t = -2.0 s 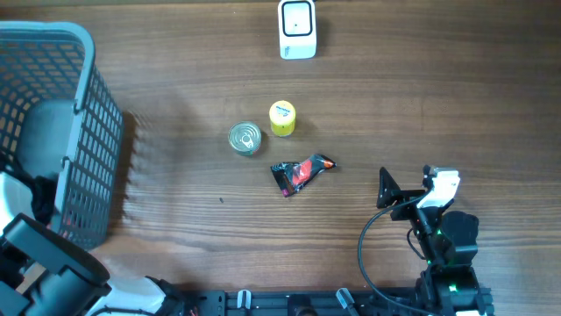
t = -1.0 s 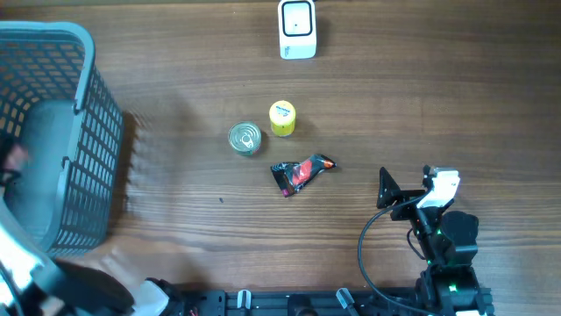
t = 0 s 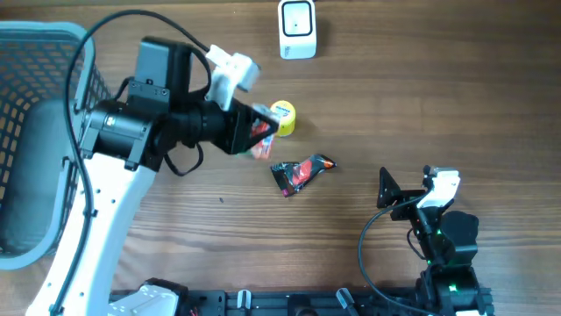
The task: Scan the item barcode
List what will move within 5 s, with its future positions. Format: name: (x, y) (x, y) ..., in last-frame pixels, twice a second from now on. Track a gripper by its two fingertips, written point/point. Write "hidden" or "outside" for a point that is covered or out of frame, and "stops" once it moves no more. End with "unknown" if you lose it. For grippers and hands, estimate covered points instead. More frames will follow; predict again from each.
small red tissue pack: (262, 133) (267, 155) (273, 177) (277, 197) (282, 216) stops
robot's left gripper: (261, 118)/(274, 125) (266, 161)/(276, 173) (280, 176)/(287, 183) (279, 180)/(289, 188) (276, 174)/(294, 187) (222, 137)/(263, 145) (132, 139)/(187, 127) (125, 142)/(179, 126) (119, 142)/(174, 125) (114, 150)/(170, 132) (114, 153)/(170, 136)
robot's right gripper: (383, 169)/(424, 167) (383, 169)/(424, 167) (383, 169)/(424, 167) (383, 169)/(424, 167) (383, 169)/(424, 167) (373, 172)/(412, 164) (375, 148)/(418, 145) (336, 135)/(367, 109) (290, 109)/(299, 58) (291, 210)/(272, 164) (285, 206)/(269, 165)

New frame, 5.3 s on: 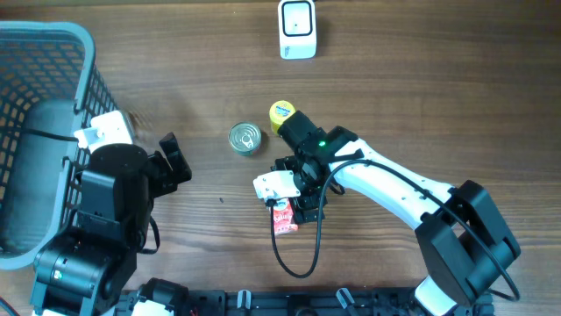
small red tissue pack: (282, 216) (282, 218) (279, 215) (269, 205) (266, 175) (282, 125) (266, 119) (258, 95) (280, 48) (285, 29) (283, 17)
robot's right gripper: (294, 222)/(280, 183) (287, 239)/(270, 200) (286, 236)/(272, 199) (264, 217)/(263, 191) (252, 204)/(267, 186) (274, 122)/(294, 123) (256, 101)/(265, 125) (244, 84)/(254, 102) (271, 41)/(295, 32) (275, 22)/(297, 15) (276, 19)/(297, 13)

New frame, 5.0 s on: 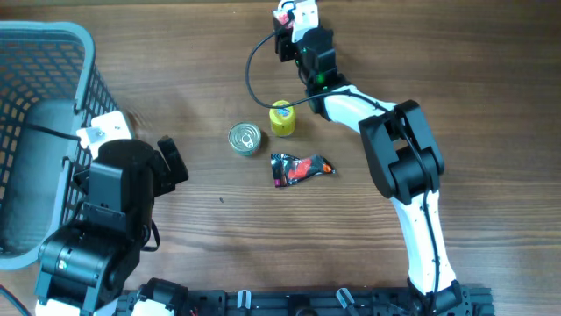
small red tissue pack: (283, 17) (295, 18) hidden hidden hidden hidden (527, 150) stops
robot's left gripper: (109, 159)/(165, 141) (109, 161)/(165, 143) (109, 162)/(165, 144) (111, 159)/(166, 140) (112, 159)/(167, 141) (109, 156)/(164, 137) (104, 175)/(159, 153) (104, 176)/(158, 154) stops
robot's right gripper: (277, 19)/(299, 13) (286, 21)/(309, 16) (435, 6)/(466, 10) (524, 129)/(547, 156) (502, 123)/(533, 155) (354, 122)/(396, 126) (279, 118)/(319, 112) (260, 109)/(299, 100) (267, 117)/(298, 111) (269, 124)/(296, 120) (270, 119)/(289, 116)

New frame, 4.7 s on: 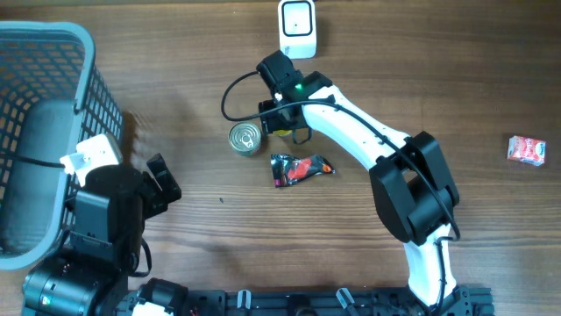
yellow bottle: (282, 118) (280, 118) (286, 121) (274, 129) (251, 140) (270, 122) (274, 35) (274, 14) (282, 7) hidden hidden
robot's right gripper: (267, 122)/(294, 117) (270, 119)/(289, 115) (285, 143)/(305, 138) (271, 125)/(294, 123) (237, 133)/(260, 142) (248, 126)/(270, 134) (265, 15)/(287, 13) (273, 8)/(293, 3) outside outside outside

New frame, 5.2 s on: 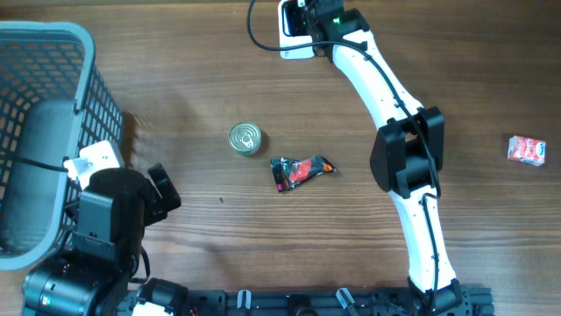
yellow bottle: hidden hidden (518, 95) (519, 106) (521, 120) stops
robot's left gripper: (103, 190)/(158, 168) (103, 192)/(158, 171) (109, 188)/(164, 167) (114, 186)/(168, 166) (114, 186)/(168, 166) (117, 182)/(170, 163) (130, 181)/(183, 164) stops
robot's right gripper: (290, 11)/(310, 5) (329, 4)/(355, 1) (508, 51)/(532, 62) (508, 111)/(527, 126) (511, 63)/(553, 90) (352, 115)/(398, 128) (306, 137)/(350, 142) (301, 186)/(323, 160) (297, 202)/(314, 175) (307, 186)/(336, 162) (291, 144)/(294, 112)

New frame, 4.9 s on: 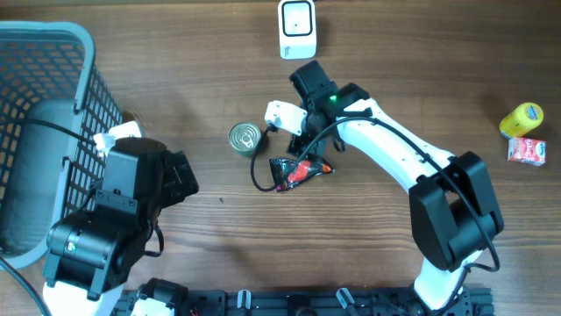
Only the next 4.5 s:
black and red snack packet: (300, 172) (300, 172) (300, 172) (300, 172) (297, 173) (281, 166) (265, 124) (271, 74) (269, 106) (279, 139)
robot's right gripper: (295, 153)/(302, 124) (301, 166)/(292, 126) (304, 184)/(296, 144) (310, 190)/(298, 152) (303, 174)/(301, 166) (282, 183)/(283, 177) (269, 140)/(269, 139) (276, 83)/(277, 84) (276, 104)/(276, 105) (288, 140)/(288, 141)

